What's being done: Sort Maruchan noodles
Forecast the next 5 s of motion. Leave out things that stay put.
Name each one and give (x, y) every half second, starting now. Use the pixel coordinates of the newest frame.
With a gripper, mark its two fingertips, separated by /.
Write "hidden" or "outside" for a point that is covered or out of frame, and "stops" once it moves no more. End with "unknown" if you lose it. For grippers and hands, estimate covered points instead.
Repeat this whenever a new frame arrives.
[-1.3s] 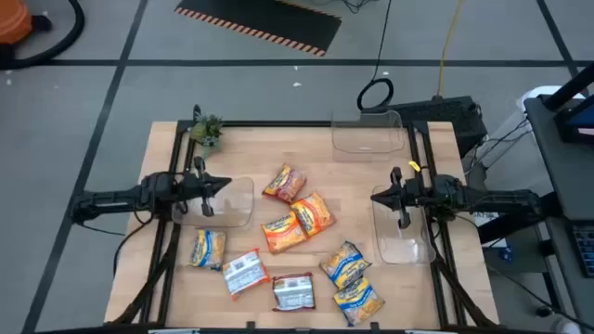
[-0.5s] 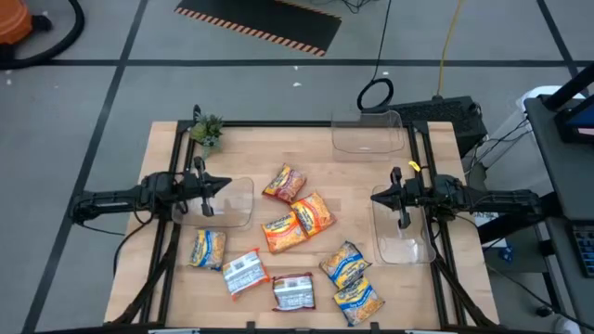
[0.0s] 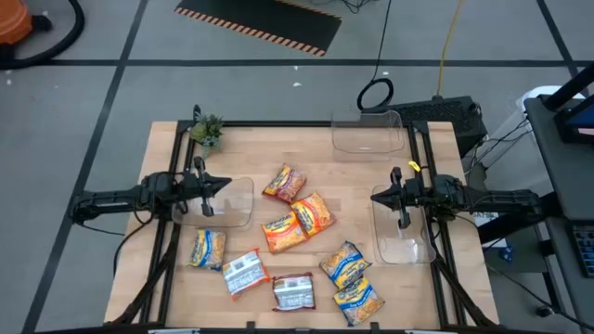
robot's left gripper: (232, 181)/(232, 181) (232, 181)/(232, 181) (232, 181)/(232, 181) (232, 181)/(232, 181) (232, 181)/(232, 181) (232, 181)/(232, 181) (232, 181)/(232, 181) (232, 181)/(232, 181) (231, 180)/(231, 180) (213, 168)/(213, 169) (220, 159)/(220, 159)

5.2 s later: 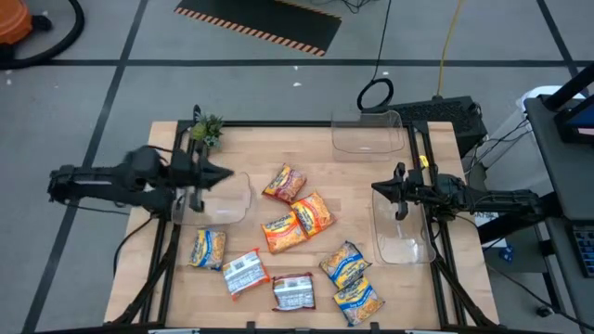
clear plastic container: (212, 199) (210, 206) (208, 213) (209, 209) (210, 199) (211, 196) (212, 196) (212, 197) stops
robot's left gripper: (237, 174)/(237, 174) (266, 196)/(266, 200) (258, 196)/(258, 201) (243, 165)/(243, 171) (250, 133)/(249, 139) (207, 113)/(206, 119) (199, 130)/(200, 135) (205, 155)/(205, 159) (208, 171)/(209, 174) (213, 178)/(214, 181) (218, 185)/(219, 188)
robot's right gripper: (371, 188)/(371, 188) (372, 185)/(372, 182) (372, 186)/(372, 183) (364, 183)/(364, 179) (316, 186)/(317, 182) (301, 192)/(301, 188) (292, 192)/(293, 188) (250, 207)/(250, 202) (246, 189)/(247, 184) (240, 186)/(241, 182) (247, 190)/(248, 186)

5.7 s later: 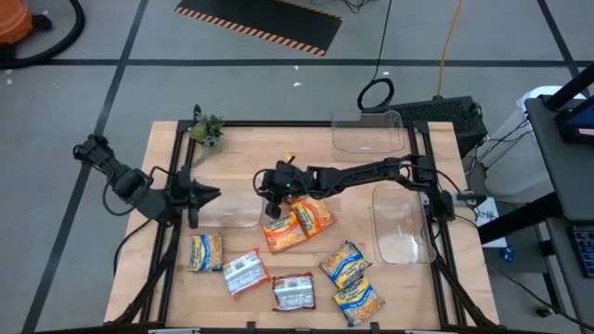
blue noodle packet: (344, 264) (344, 264) (344, 264) (344, 264) (344, 264) (344, 265) (344, 267) (342, 265) (340, 263) (328, 230) (315, 206)
robot's left gripper: (221, 191)/(222, 195) (227, 189)/(228, 193) (236, 188)/(237, 192) (272, 200)/(272, 204) (288, 212)/(288, 216) (286, 220)/(285, 224) (287, 214)/(286, 218) (287, 214)/(286, 218) (285, 217)/(285, 221) (288, 221)/(287, 225) (302, 214)/(301, 222)
robot's right gripper: (258, 193)/(259, 189) (261, 190)/(262, 185) (262, 200)/(264, 196) (295, 212)/(296, 207) (322, 238)/(323, 233) (339, 241)/(340, 231) (347, 246)/(351, 236) (345, 248)/(349, 241) (334, 241)/(334, 241) (328, 214)/(328, 214) (321, 196)/(321, 196)

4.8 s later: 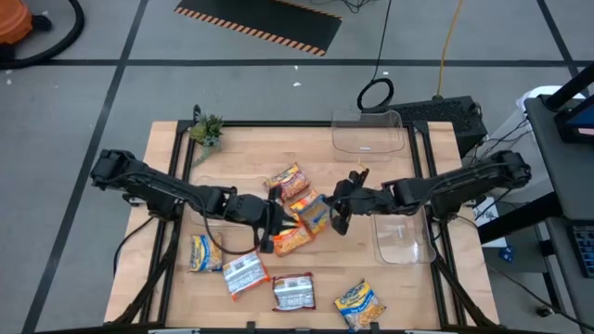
blue noodle packet: (316, 212) (315, 194) (312, 189) (315, 211) (319, 233) (320, 241) (320, 241) (318, 242) (318, 238) (321, 213) (320, 212)
robot's left gripper: (298, 222)/(298, 227) (305, 188)/(307, 209) (314, 177)/(320, 196) (320, 189)/(322, 201) (317, 191)/(319, 203) (313, 191)/(313, 203) (301, 197)/(302, 209) (301, 206)/(301, 218) (301, 206)/(301, 217) (299, 198)/(302, 211) (311, 201)/(316, 220)
robot's right gripper: (323, 201)/(323, 201) (322, 182)/(322, 182) (319, 180)/(319, 180) (318, 186)/(318, 186) (322, 205)/(323, 201) (322, 222)/(324, 212) (335, 223)/(336, 213) (328, 224)/(327, 219) (322, 215)/(322, 215) (323, 196)/(323, 196) (320, 196)/(320, 196)

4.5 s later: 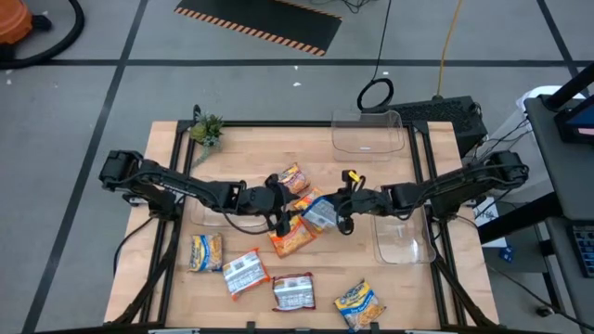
blue noodle packet: (321, 213) (320, 212) (319, 211) (318, 211) (316, 208) (294, 207) (267, 212) (257, 221) (248, 212) (241, 203) (240, 198)
robot's left gripper: (299, 198)/(302, 211) (311, 201)/(316, 220) (315, 205)/(318, 220) (319, 208)/(320, 215) (315, 207)/(315, 216) (292, 202)/(292, 212) (266, 205)/(266, 216) (256, 213)/(254, 222) (252, 204)/(249, 211) (238, 197)/(234, 204) (237, 192)/(235, 201)
robot's right gripper: (323, 196)/(323, 196) (320, 196)/(320, 196) (319, 200)/(319, 200) (317, 201)/(317, 201) (328, 200)/(328, 196) (336, 201)/(337, 194) (332, 222)/(332, 219) (326, 228)/(326, 226) (330, 241)/(330, 238) (336, 254)/(335, 252) (329, 239)/(329, 237)

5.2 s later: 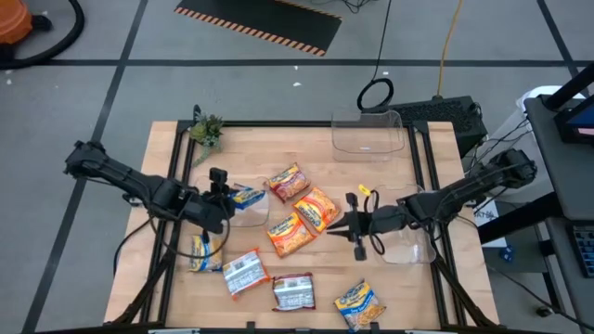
robot's left gripper: (239, 191)/(238, 200) (241, 194)/(240, 203) (239, 194)/(238, 202) (237, 185)/(238, 195) (240, 193)/(242, 208) (251, 190)/(254, 206) (250, 197)/(253, 213) (250, 200)/(253, 216) (257, 202)/(259, 219) stops
robot's right gripper: (326, 232)/(326, 229) (324, 224)/(324, 221) (325, 223)/(325, 221) (328, 230)/(328, 227) (328, 231)/(328, 228) (330, 226)/(330, 223) (327, 222)/(329, 211) (330, 222)/(332, 211) (333, 228)/(335, 217) (337, 220)/(339, 209) (335, 217)/(337, 206)

